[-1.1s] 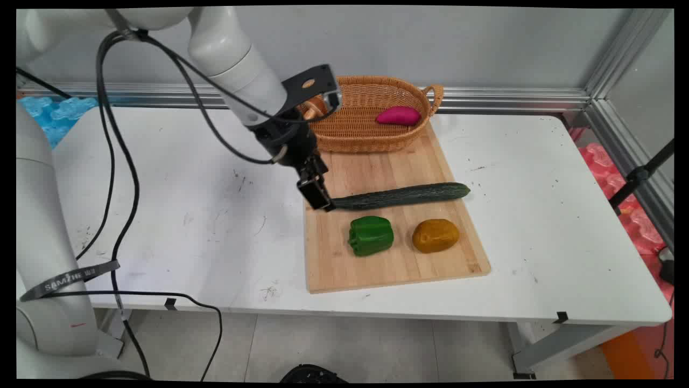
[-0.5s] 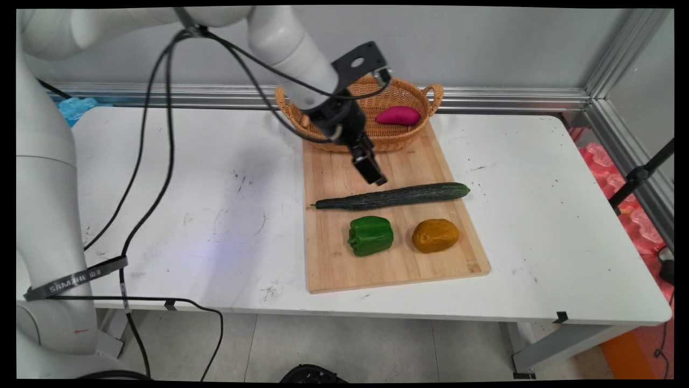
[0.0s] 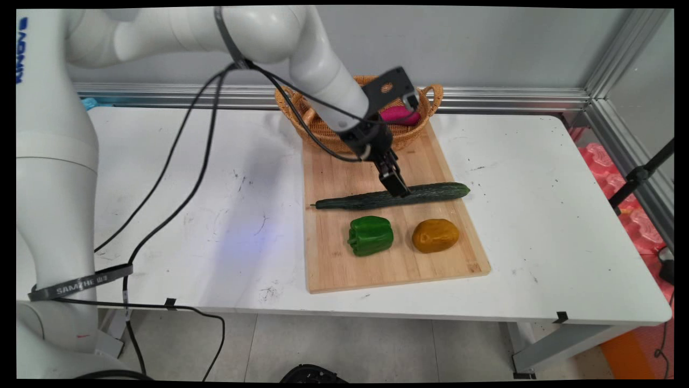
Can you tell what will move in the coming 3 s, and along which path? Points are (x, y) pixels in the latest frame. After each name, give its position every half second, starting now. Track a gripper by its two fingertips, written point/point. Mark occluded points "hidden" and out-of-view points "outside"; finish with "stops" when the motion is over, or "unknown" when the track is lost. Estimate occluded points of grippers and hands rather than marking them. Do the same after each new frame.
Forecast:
dark green cucumber: (393, 197) (393, 197) (393, 197) (398, 187) (400, 149) (392, 105) (376, 87)
black robot gripper: (399, 197)/(406, 193) (406, 210)/(401, 194) (407, 210)/(402, 193) (411, 196)/(407, 183) (412, 157)/(407, 144) (402, 113)/(398, 101) (386, 94)/(381, 82)

